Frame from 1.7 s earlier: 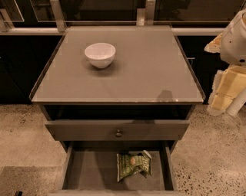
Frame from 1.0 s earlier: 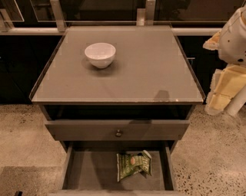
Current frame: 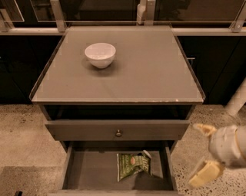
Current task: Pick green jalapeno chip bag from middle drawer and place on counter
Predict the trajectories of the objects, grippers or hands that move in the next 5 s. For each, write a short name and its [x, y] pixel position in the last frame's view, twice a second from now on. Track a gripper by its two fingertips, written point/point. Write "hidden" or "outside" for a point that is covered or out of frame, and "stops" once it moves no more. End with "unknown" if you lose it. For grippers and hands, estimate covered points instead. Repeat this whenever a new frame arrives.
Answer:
robot gripper: [194, 126]/[190, 184] [194, 135]/[189, 191] [192, 147]/[185, 194] [187, 162]/[180, 194] [185, 166]/[176, 194] [179, 161]/[167, 194] [173, 158]/[158, 194] [172, 156]/[156, 191] [166, 149]/[151, 181] [162, 149]/[144, 178] [156, 148]/[137, 175]

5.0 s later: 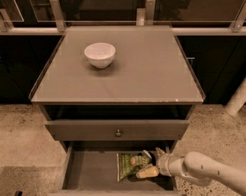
green jalapeno chip bag: [134, 165] [134, 165] [134, 165] [133, 164] [133, 163] [134, 164] [135, 168] [133, 173] [132, 171] [135, 164] [148, 145]
robot gripper: [156, 148]/[137, 175] [152, 150]/[133, 175] [148, 152]/[132, 173] [145, 154]/[134, 169] [141, 156]/[135, 165] [143, 158]/[136, 167] [146, 162]/[139, 172] [145, 165]/[137, 177] [144, 163]/[136, 176] [147, 155]/[139, 169] [160, 135]/[153, 151]

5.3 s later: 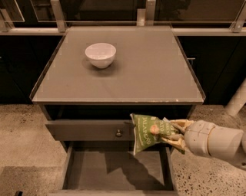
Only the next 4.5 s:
green jalapeno chip bag: [156, 133] [154, 134] [155, 129] [158, 113] [161, 94] [163, 77] [165, 66] [164, 67] [163, 72] [162, 76]
robot gripper: [168, 122]/[161, 139] [165, 121]/[159, 139] [166, 116]/[160, 134] [169, 98]/[163, 117] [173, 79]/[167, 98] [176, 62]/[169, 80] [177, 53]/[169, 69] [177, 53]/[169, 69] [176, 52]/[167, 71] [175, 51]/[166, 72]

